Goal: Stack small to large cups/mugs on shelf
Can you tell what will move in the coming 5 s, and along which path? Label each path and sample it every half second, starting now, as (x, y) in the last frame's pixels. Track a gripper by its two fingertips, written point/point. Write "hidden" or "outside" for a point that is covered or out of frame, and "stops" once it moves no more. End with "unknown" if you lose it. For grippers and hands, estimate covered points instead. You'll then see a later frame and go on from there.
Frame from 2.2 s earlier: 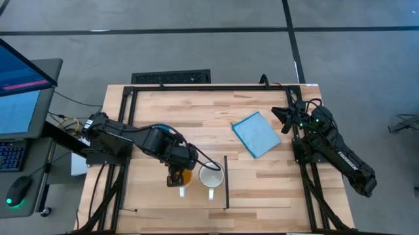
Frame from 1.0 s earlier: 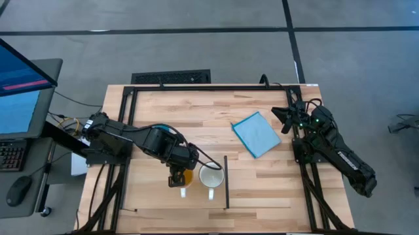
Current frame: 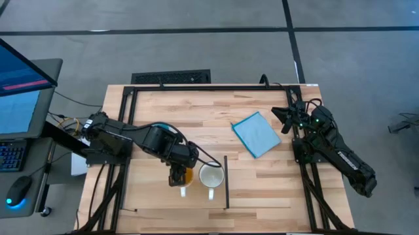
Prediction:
robot's left gripper: (184, 160)/(185, 169) (181, 154)/(183, 163) (161, 104)/(166, 112) (136, 91)/(141, 98) (147, 96)/(151, 104) (163, 111)/(162, 118) (166, 117)/(164, 123) (168, 121)/(166, 127) (167, 122)/(165, 128) (166, 127)/(166, 128) (164, 127)/(164, 127)

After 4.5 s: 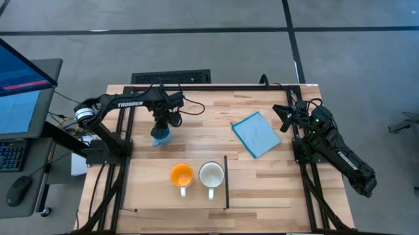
blue mug: (161, 134) (160, 130) (160, 128) (158, 135) (153, 149) (151, 166) (151, 176) stops
robot's left gripper: (166, 127)/(166, 128) (164, 127)/(164, 127) (157, 117)/(157, 117) (157, 124)/(157, 125) (152, 136)/(152, 136) (151, 155)/(151, 155) (150, 164)/(150, 164) (151, 164)/(151, 165) stops

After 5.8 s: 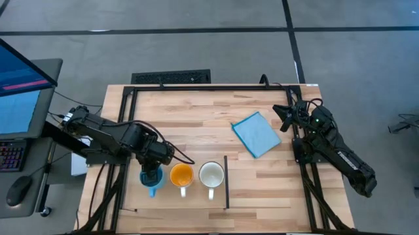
robot's left gripper: (155, 166)/(155, 168) (154, 165)/(155, 171) (151, 155)/(151, 164) (136, 89)/(141, 99) (129, 91)/(134, 99) (125, 95)/(132, 99) (143, 108)/(148, 114) (150, 115)/(153, 122) (155, 116)/(158, 124) (150, 113)/(154, 120) (140, 107)/(146, 112)

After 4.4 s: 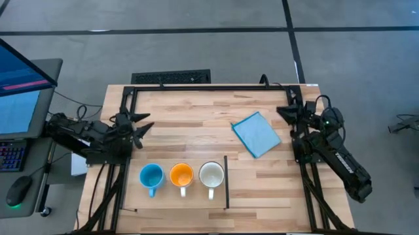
robot's left gripper: (151, 115)/(155, 122) (144, 110)/(149, 116) (141, 104)/(147, 109) (139, 95)/(146, 99) (144, 99)/(150, 104) (145, 100)/(151, 104) (146, 100)/(152, 104) (148, 102)/(154, 105) stops
robot's right gripper: (276, 112)/(276, 109) (277, 104)/(278, 101) (276, 104)/(277, 101) (277, 103)/(278, 101) (274, 107)/(275, 104) (273, 107)/(274, 104) (272, 108)/(273, 105) (271, 107)/(272, 105) stops

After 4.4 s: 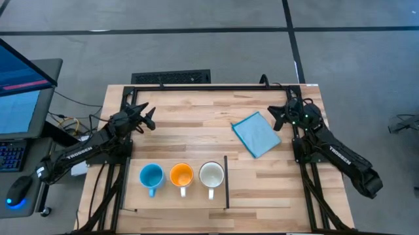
robot's right gripper: (267, 108)/(269, 106) (269, 104)/(270, 102) (268, 105)/(269, 103) (268, 106)/(269, 103) (268, 106)/(269, 103) (268, 108)/(270, 105) (274, 103)/(276, 100) stops

